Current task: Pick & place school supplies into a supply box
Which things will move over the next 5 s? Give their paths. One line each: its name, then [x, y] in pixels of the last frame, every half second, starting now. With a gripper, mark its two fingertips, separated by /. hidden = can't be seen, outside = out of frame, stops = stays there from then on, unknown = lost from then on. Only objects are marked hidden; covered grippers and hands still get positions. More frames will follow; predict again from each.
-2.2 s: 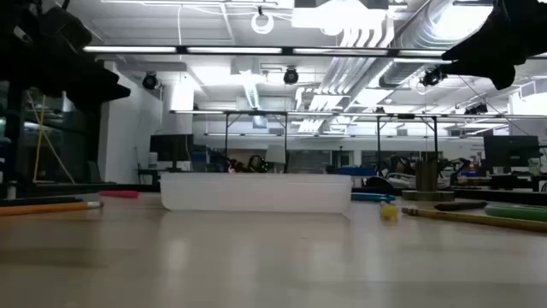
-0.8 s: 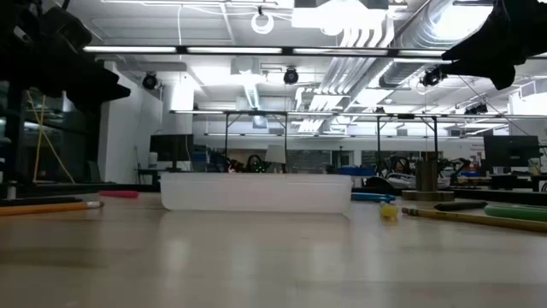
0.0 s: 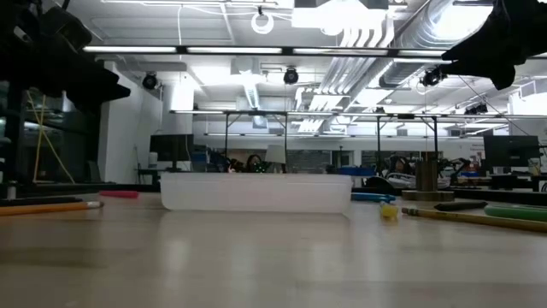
robot's right gripper: [440, 61]/[441, 70] [440, 61]/[441, 70] [440, 61]/[441, 71] [440, 63]/[440, 68] [440, 63]/[440, 68] [440, 63]/[440, 68] [437, 40]/[438, 54] [436, 33]/[437, 47] [436, 30]/[437, 45] [423, 14]/[423, 28] [392, 9]/[392, 23]

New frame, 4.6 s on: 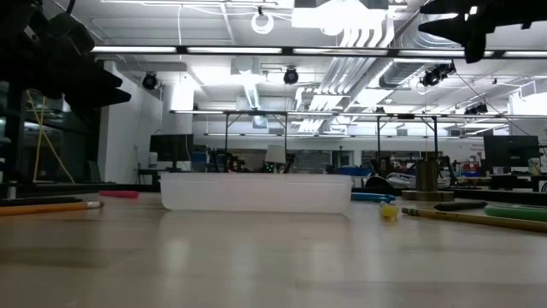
robot's right gripper: [415, 12]/[416, 26] [387, 5]/[388, 19] outside outside/[333, 3] [321, 15]/[327, 25] [331, 47]/[338, 54] [328, 83]/[335, 88] [332, 88]/[340, 93] [340, 100]/[347, 103] [341, 127]/[349, 128] [348, 136]/[356, 137]

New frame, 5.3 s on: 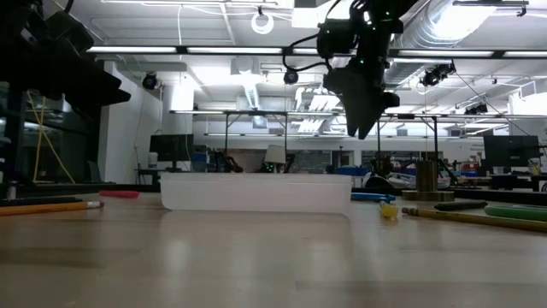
robot's right gripper: [351, 139]/[360, 140] [367, 170]/[376, 171] [350, 174]/[359, 175] [349, 173]/[356, 174] [348, 194]/[355, 194] [351, 205]/[359, 203] [352, 205]/[358, 204] [354, 205]/[357, 205] [356, 205]/[357, 205] [359, 201]/[360, 200] [360, 201]/[361, 200]

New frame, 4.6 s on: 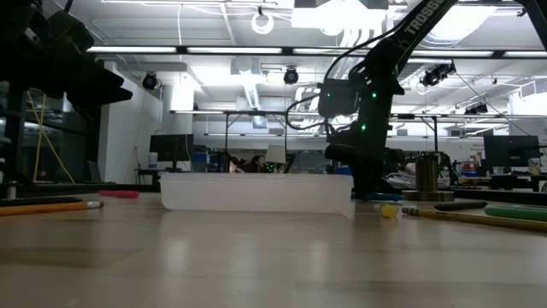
blue pen: [377, 197] [376, 194] [373, 185] [367, 162] [360, 141] [349, 132] [334, 111] [316, 82] [297, 53] [289, 38] [285, 15]
robot's right gripper: [360, 201]/[361, 201] [360, 200]/[361, 200] [359, 185]/[361, 185] [356, 159]/[357, 159] [350, 137]/[351, 138] [344, 134]/[346, 134] [312, 105]/[314, 107] [294, 68]/[294, 70] [283, 39]/[283, 42] [282, 34]/[282, 37] [275, 6]/[275, 9]

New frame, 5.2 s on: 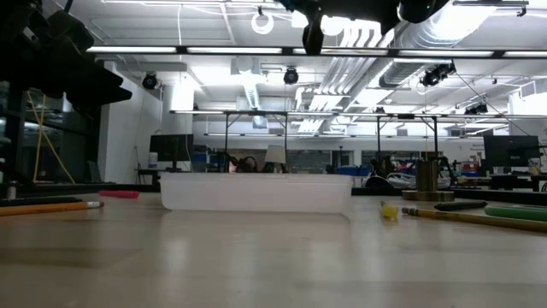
blue pen: [284, 2] hidden hidden hidden [273, 9] hidden hidden hidden hidden [291, 0] [288, 1]

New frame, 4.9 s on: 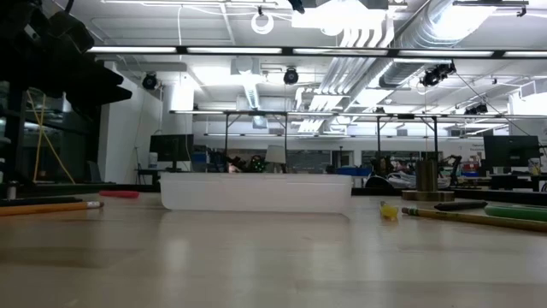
blue pen: [291, 0] [277, 4] [267, 11] [265, 23] [265, 45] [264, 80] [259, 110] [261, 130] [262, 148] [264, 168] [263, 178]
robot's right gripper: outside outside outside [250, 13]/[252, 16] [254, 38]/[256, 41] [248, 81]/[250, 83] [244, 109]/[246, 111] [246, 126]/[248, 127] [249, 143]/[250, 144] [251, 172]/[253, 172] [252, 178]/[254, 179]

